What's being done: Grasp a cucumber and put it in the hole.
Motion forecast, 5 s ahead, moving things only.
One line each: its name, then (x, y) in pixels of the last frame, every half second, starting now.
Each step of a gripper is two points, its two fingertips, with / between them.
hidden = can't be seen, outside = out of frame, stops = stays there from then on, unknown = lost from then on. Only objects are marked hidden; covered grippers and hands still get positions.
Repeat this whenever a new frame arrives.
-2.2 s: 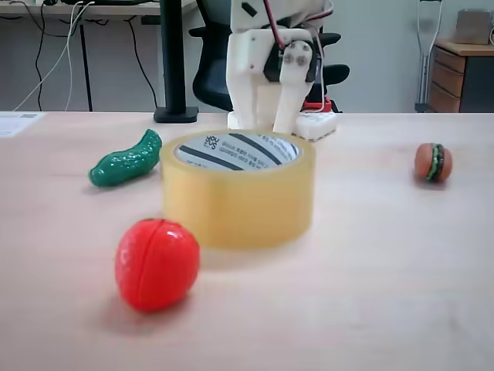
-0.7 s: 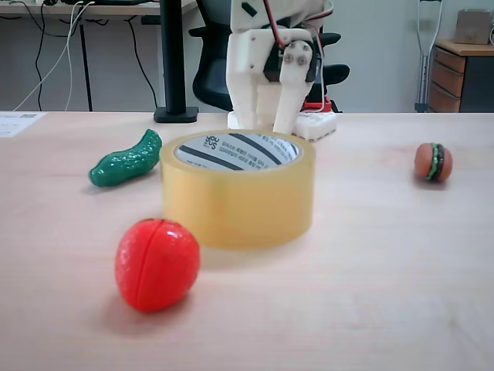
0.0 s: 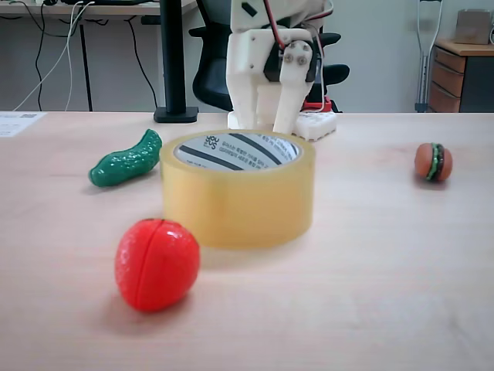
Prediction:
white robot gripper: (252, 157)/(275, 158) (252, 157)/(273, 158) (236, 136)/(255, 137) (196, 83)/(213, 83) (146, 41)/(171, 47) (75, 54)/(151, 81) (84, 93)/(178, 112) (101, 125)/(183, 141) (113, 151)/(184, 166) (107, 158)/(171, 173) (102, 165)/(159, 180)

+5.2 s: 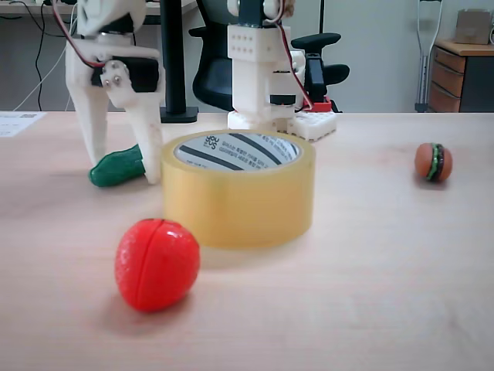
green toy cucumber: (127, 162) (117, 160) (117, 158) (129, 152) (113, 135) (87, 94) (103, 53) (192, 38) (257, 39) (254, 47) (243, 73)
white robot gripper: (100, 168)/(154, 183) (96, 163)/(127, 179) (97, 160)/(124, 177) (109, 155)/(136, 171) (91, 136)/(119, 153) (65, 93)/(91, 114) (79, 48)/(113, 73) (168, 51)/(211, 58) (232, 54)/(276, 57) (228, 62)/(274, 65) (216, 67)/(277, 70)

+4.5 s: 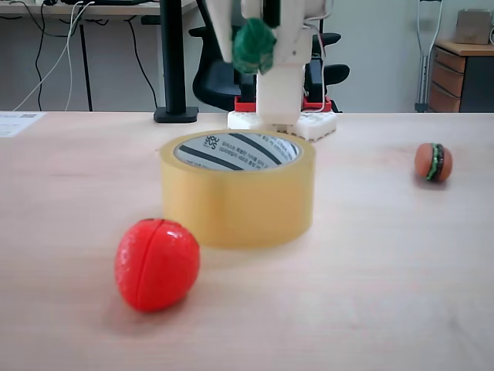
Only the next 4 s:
green toy cucumber: (254, 47) (243, 73) (244, 133) (249, 182) stops
white robot gripper: (228, 62)/(274, 65) (216, 67)/(277, 70) (209, 68)/(305, 44) (199, 49)/(320, 14) (196, 41)/(292, 32) (217, 82)/(269, 80) (234, 118)/(251, 121) (237, 133)/(256, 136) (240, 149)/(262, 150)

